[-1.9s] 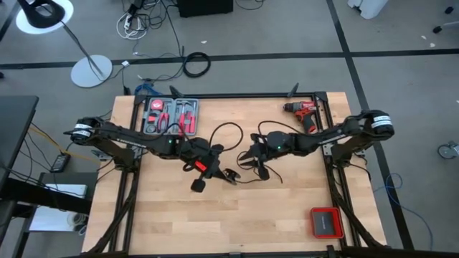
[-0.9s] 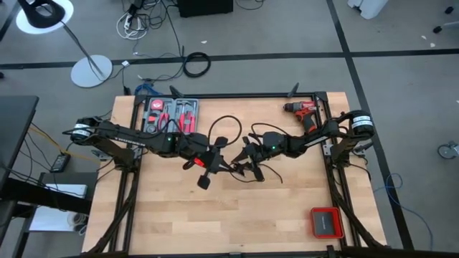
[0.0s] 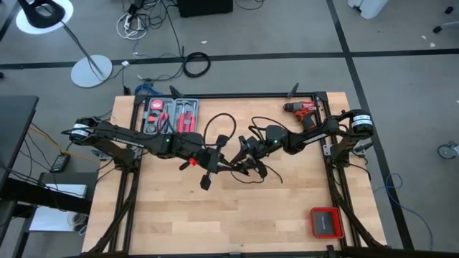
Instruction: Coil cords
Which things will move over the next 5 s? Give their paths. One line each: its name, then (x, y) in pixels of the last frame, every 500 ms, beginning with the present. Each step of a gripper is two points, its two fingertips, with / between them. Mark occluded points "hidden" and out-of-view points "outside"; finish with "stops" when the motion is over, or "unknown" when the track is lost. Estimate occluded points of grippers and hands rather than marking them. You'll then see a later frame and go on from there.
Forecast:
robot's left gripper: (237, 169)/(237, 169) (236, 163)/(236, 163) (237, 163)/(237, 163) (236, 163)/(236, 163) (237, 161)/(237, 161) (238, 157)/(238, 157) (239, 156)/(239, 156) (237, 161)/(237, 161) (230, 169)/(230, 169) (227, 166)/(227, 166) (226, 165)/(226, 165)
robot's right gripper: (234, 168)/(231, 163) (233, 170)/(230, 165) (233, 172)/(230, 167) (233, 172)/(230, 167) (234, 169)/(231, 165) (233, 171)/(230, 166) (231, 170)/(230, 166) (232, 168)/(232, 168) (236, 153)/(236, 153) (244, 151)/(244, 151) (257, 163)/(257, 163)

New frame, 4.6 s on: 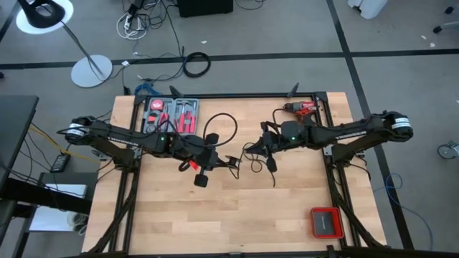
black cord with round-based device: (251, 163) (250, 162) (250, 161) (249, 160) (247, 156) (246, 157) (248, 155) (247, 152) (246, 148) stops
robot's left gripper: (227, 166)/(227, 166) (226, 164)/(226, 164) (229, 163)/(229, 163) (231, 172)/(231, 172) (226, 179)/(226, 179) (222, 169)/(222, 169) (222, 158)/(222, 158) (227, 159)/(227, 159) (230, 170)/(230, 170) (226, 174)/(226, 174) (223, 163)/(223, 163)
robot's right gripper: (246, 152)/(246, 151) (257, 165)/(257, 164) (256, 170)/(256, 169) (256, 150)/(256, 149) (252, 128)/(252, 128) (250, 132)/(250, 132) (252, 144)/(252, 143) (253, 139)/(254, 138) (255, 124)/(255, 124) (250, 114)/(250, 114) (250, 116)/(250, 115)

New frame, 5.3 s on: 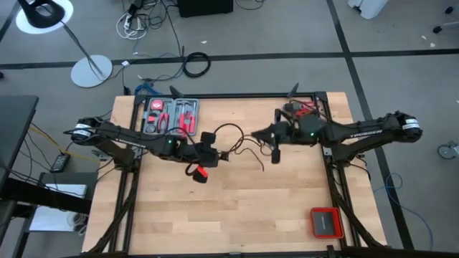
black cord with round-based device: (243, 146) (245, 153) (246, 162) (247, 170) (248, 178) (248, 178) (246, 172) (244, 168) (243, 169) (240, 166) (240, 166)
robot's left gripper: (219, 159)/(219, 159) (218, 157)/(218, 157) (216, 156)/(216, 156) (218, 164)/(218, 164) (225, 184)/(225, 184) (227, 174)/(227, 174) (226, 166)/(226, 166) (224, 163)/(224, 163) (216, 160)/(216, 160) (208, 150)/(208, 150) (209, 150)/(209, 150)
robot's right gripper: (252, 134)/(252, 134) (260, 156)/(260, 155) (267, 170)/(269, 165) (277, 185)/(279, 180) (268, 185)/(269, 180) (260, 185)/(260, 178) (252, 169)/(252, 162) (249, 160)/(249, 153) (250, 154)/(250, 148) (244, 151)/(245, 146) (233, 155)/(233, 150)

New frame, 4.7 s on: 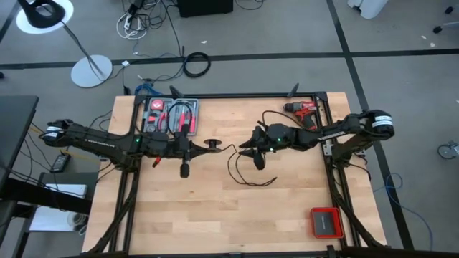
robot's left gripper: (209, 151)/(209, 151) (209, 150)/(209, 150) (208, 148)/(208, 148) (208, 149)/(208, 149) (208, 149)/(208, 149) (209, 142)/(209, 142) (213, 141)/(213, 141) (212, 141)/(212, 141) (212, 142)/(212, 142) (212, 142)/(212, 142) (216, 147)/(216, 147)
robot's right gripper: (239, 153)/(239, 147) (232, 157)/(231, 152) stops

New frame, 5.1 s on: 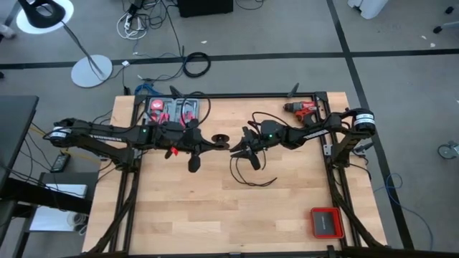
robot's left gripper: (216, 147)/(216, 147) (218, 148)/(218, 148) (226, 140)/(226, 140) (225, 137)/(225, 137) (228, 141)/(228, 141) (225, 140)/(225, 140) (222, 144)/(222, 144) (218, 147)/(218, 147) (215, 148)/(215, 148) stops
robot's right gripper: (231, 156)/(230, 152) (231, 154)/(230, 150) (232, 146)/(231, 142) (231, 147)/(231, 143) (233, 147)/(232, 143) (238, 149)/(238, 146) (239, 152)/(239, 149) (240, 157)/(240, 154) stops

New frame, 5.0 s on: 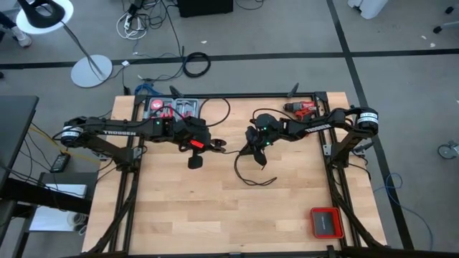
robot's left gripper: (213, 149)/(213, 149) (215, 153)/(215, 153) (219, 161)/(219, 161) (226, 168)/(226, 168) (229, 165)/(229, 165) (232, 165)/(232, 165) (233, 166)/(233, 166) (237, 161)/(237, 161) stops
robot's right gripper: (240, 155)/(240, 155) (240, 151)/(239, 151) (240, 146)/(240, 146) (234, 146)/(234, 145) (230, 153)/(230, 153) (233, 157)/(233, 156) (236, 160)/(236, 158) (241, 163)/(240, 162) stops

